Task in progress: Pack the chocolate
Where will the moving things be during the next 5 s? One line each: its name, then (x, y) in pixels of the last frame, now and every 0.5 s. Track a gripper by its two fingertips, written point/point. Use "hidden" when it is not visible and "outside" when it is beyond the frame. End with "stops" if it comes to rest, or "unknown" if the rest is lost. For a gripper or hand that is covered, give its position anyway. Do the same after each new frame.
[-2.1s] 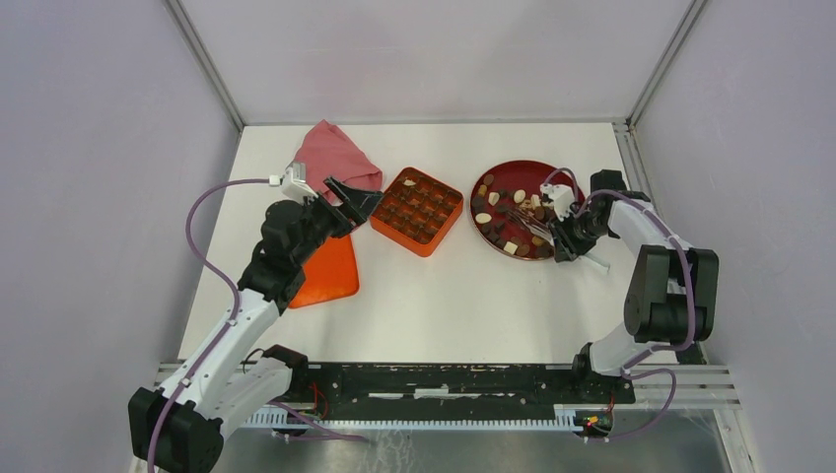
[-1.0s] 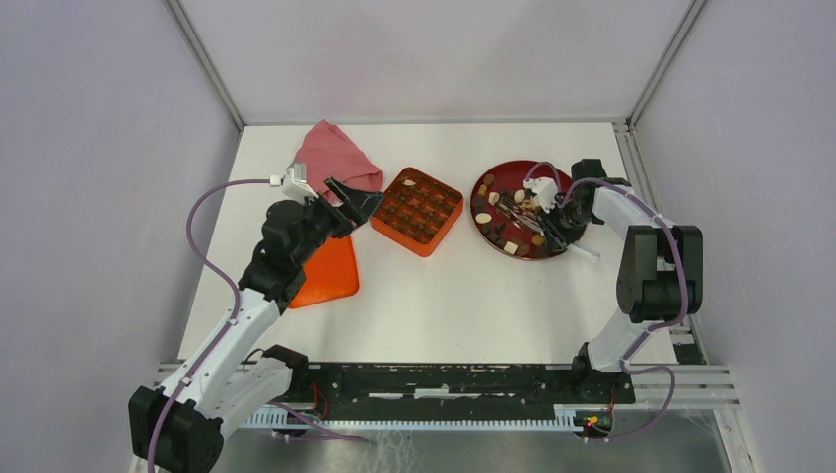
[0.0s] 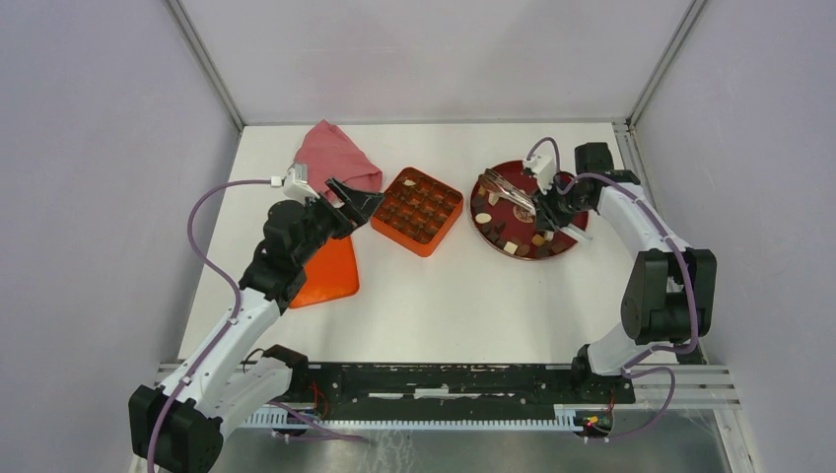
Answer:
metal tongs with white handle: (533, 205) (477, 200) (464, 202) (452, 204) (441, 205) (441, 205) (443, 208) (458, 205) (511, 208) (569, 216) (580, 211)
brown chocolate piece: (486, 179) (425, 178) (413, 182) (402, 186) (393, 190) (393, 191) (393, 195) (393, 195) (393, 195) hidden (393, 195)
robot's left gripper: (361, 208)/(381, 195) (357, 209)/(378, 195) (353, 213)/(374, 199) (350, 213)/(372, 199) (350, 213)/(371, 199) (350, 213)/(371, 199) (350, 213)/(371, 199) (350, 213)/(371, 199) (360, 209)/(381, 195) (382, 195)/(402, 183) (378, 205)/(402, 202)
robot's right gripper: (535, 225)/(540, 220) (484, 218)/(487, 211) (455, 220)/(458, 214) (447, 220)/(450, 213) (447, 221)/(450, 214) (446, 222)/(450, 214) (445, 224)/(450, 214) (452, 222)/(456, 212) (513, 219)/(521, 209) (565, 236)/(577, 230) (573, 228)/(584, 221)

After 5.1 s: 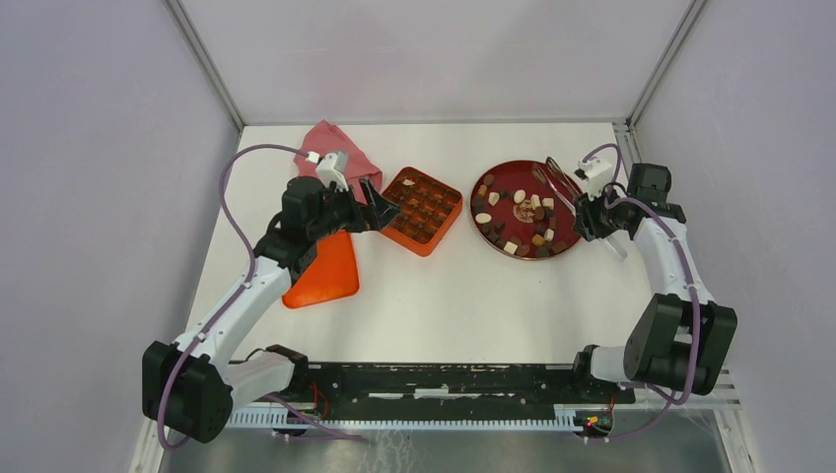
metal tongs with white handle: (580, 209) (579, 208) (579, 207) (578, 208) (576, 215) (576, 215) (573, 213) (560, 203) (492, 201) (436, 205) (441, 196)
white square chocolate: (536, 200) (536, 200) (536, 200) (536, 200) (536, 200) (533, 194) (533, 191) (521, 176) (441, 170) (381, 186) (387, 176)
robot's left gripper: (374, 209)/(401, 208) (360, 215)/(389, 220) (355, 218)/(385, 224) (352, 216)/(383, 222) (352, 216)/(382, 222) (353, 217)/(383, 224) (352, 217)/(382, 224) (348, 215)/(378, 223) (340, 218)/(371, 224) (319, 224)/(354, 227) (339, 237)/(365, 225)
robot's right gripper: (574, 227)/(585, 220) (578, 226)/(588, 219) (573, 223)/(583, 217) (573, 228)/(583, 223) (572, 238)/(582, 233) (575, 235)/(584, 230) (573, 234)/(580, 230) (564, 221)/(571, 217) (491, 220)/(494, 213) (438, 222)/(440, 215) (447, 207)/(450, 200)

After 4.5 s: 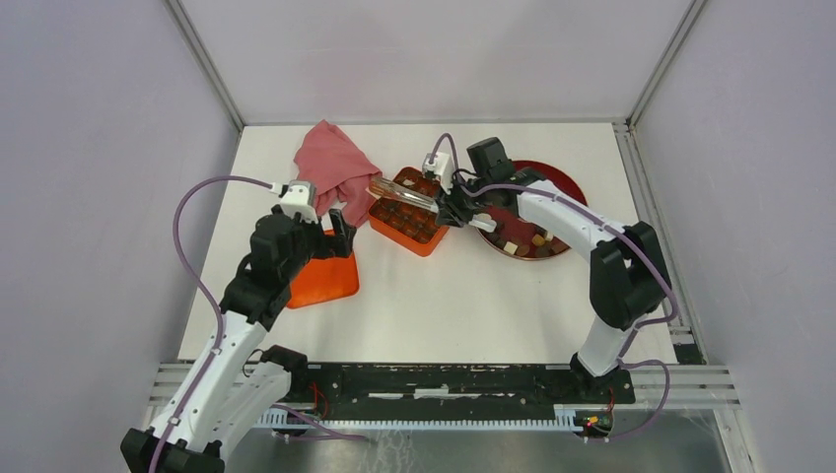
metal tongs with white handle: (432, 205) (442, 195) (436, 193) (441, 209) (435, 219) (430, 219) (427, 218) (427, 215) (449, 194) (478, 181) (489, 184)
white square chocolate: (378, 187) (387, 175) (378, 179) (385, 196) (381, 209) (378, 209) (376, 211) (379, 215) (380, 217) hidden hidden
robot's left gripper: (318, 224)/(353, 227) (339, 238)/(365, 225) (331, 211)/(360, 199) (332, 189)/(363, 176) (336, 204)/(366, 190) (332, 205)/(362, 190) (332, 210)/(361, 195) (332, 210)/(362, 195) (345, 220)/(367, 202) (367, 238)/(383, 222) (383, 230)/(396, 216)
robot's right gripper: (437, 221)/(440, 213) (447, 207)/(450, 200) (442, 210)/(444, 203) (449, 225)/(451, 218) (442, 235)/(445, 229) (433, 232)/(436, 226) (433, 234)/(436, 226) (432, 234)/(435, 226) (447, 207)/(451, 200) (476, 200)/(481, 194) (488, 204)/(493, 198)

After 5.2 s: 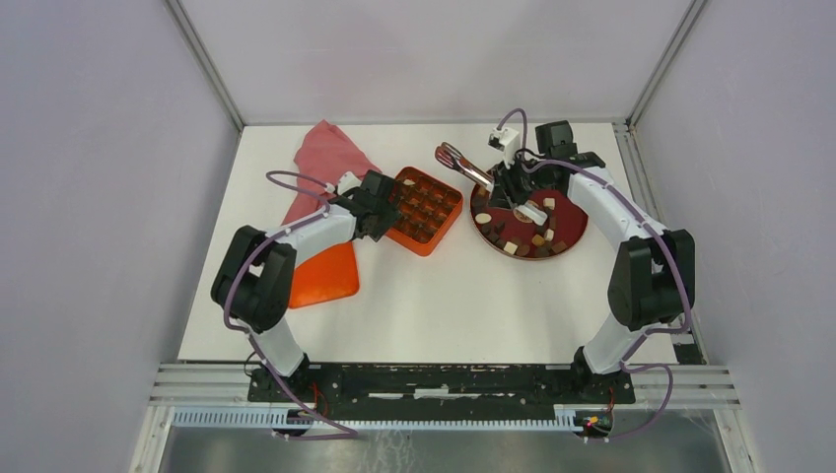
metal tongs with white handle: (490, 186) (496, 181) (500, 181) (515, 187) (538, 197) (551, 204) (555, 213) (559, 221) (560, 221) (563, 221) (556, 223)
orange chocolate box: (418, 210) (423, 213) (423, 218) (422, 225) stops
robot's left gripper: (385, 229)/(396, 217) (391, 229)/(393, 227) (381, 228)/(381, 228) (382, 227)/(382, 227) (380, 235)/(388, 232) (381, 218)/(403, 210) (390, 193)/(414, 184) (389, 203)/(413, 194) stops
robot's right gripper: (489, 203)/(494, 197) (495, 200)/(500, 194) (498, 199)/(504, 194) (504, 199)/(510, 194) (536, 216)/(543, 211) (554, 228)/(562, 224) (556, 240)/(564, 236) (554, 239)/(563, 236) (554, 237)/(564, 234) (559, 237)/(569, 234) (553, 240)/(563, 235)

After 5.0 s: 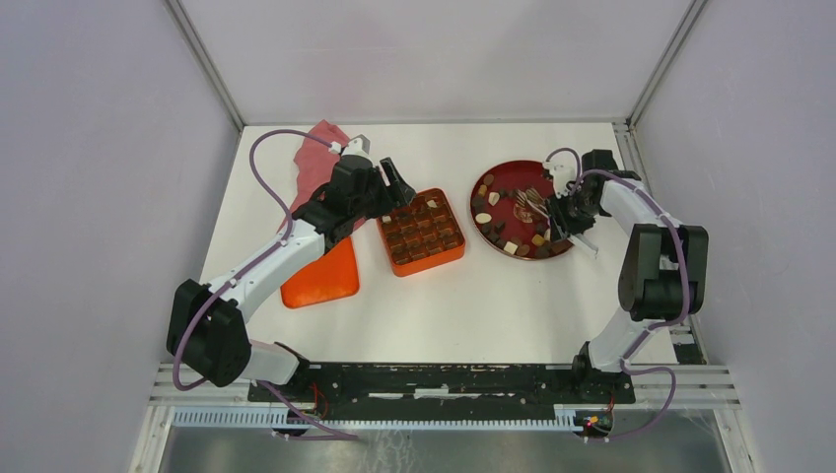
metal tongs with white handle: (556, 223) (557, 220) (557, 214) (521, 219) (490, 224) (489, 225) (488, 224) (487, 221) (499, 215) (528, 211) (550, 216)
white oval chocolate: (521, 195) (521, 193) (519, 188) (475, 196) (438, 204) (438, 207) (438, 208) (439, 214) stops
robot's left gripper: (390, 201)/(413, 192) (390, 201)/(413, 192) (390, 200)/(413, 191) (379, 197)/(406, 186) (371, 197)/(400, 185) (370, 198)/(399, 186) (370, 198)/(399, 186) (370, 198)/(399, 186) (368, 195)/(397, 183) (377, 186)/(405, 175) (382, 186)/(409, 176)
robot's right gripper: (553, 240)/(563, 235) (557, 239)/(565, 235) (555, 231)/(563, 227) (523, 228)/(529, 222) (490, 243)/(494, 236) (493, 241)/(498, 233) (492, 241)/(497, 232) (491, 240)/(497, 230) (491, 235)/(496, 227) (528, 234)/(535, 227) (544, 234)/(551, 227)

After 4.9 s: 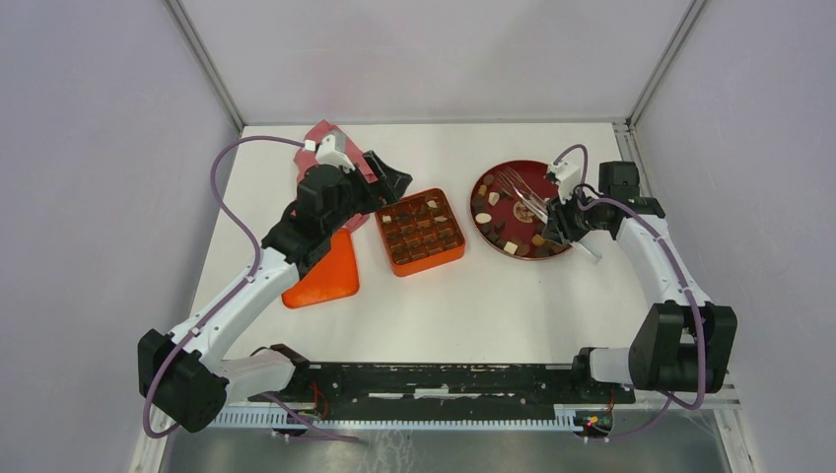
metal tongs with white handle: (550, 216) (550, 217) (550, 219) (546, 220) (542, 222) (543, 223) (542, 221) (542, 219) (540, 217) (536, 221) (533, 224)
robot's left gripper: (381, 186)/(409, 176) (383, 187)/(410, 177) (383, 187)/(411, 177) (387, 184)/(416, 174) (388, 183)/(417, 173) (389, 185)/(418, 175) (391, 182)/(420, 172) (390, 180)/(420, 171) (391, 175)/(420, 166) (378, 192)/(407, 180) (368, 211)/(397, 198)
robot's right gripper: (542, 234)/(550, 227) (544, 236)/(552, 229) (546, 241)/(553, 234) (543, 240)/(550, 233) (540, 243)/(546, 236) (543, 240)/(551, 233) (537, 236)/(545, 229) (538, 228)/(542, 225) (544, 235)/(549, 231) (539, 242)/(544, 237) (530, 241)/(534, 236)

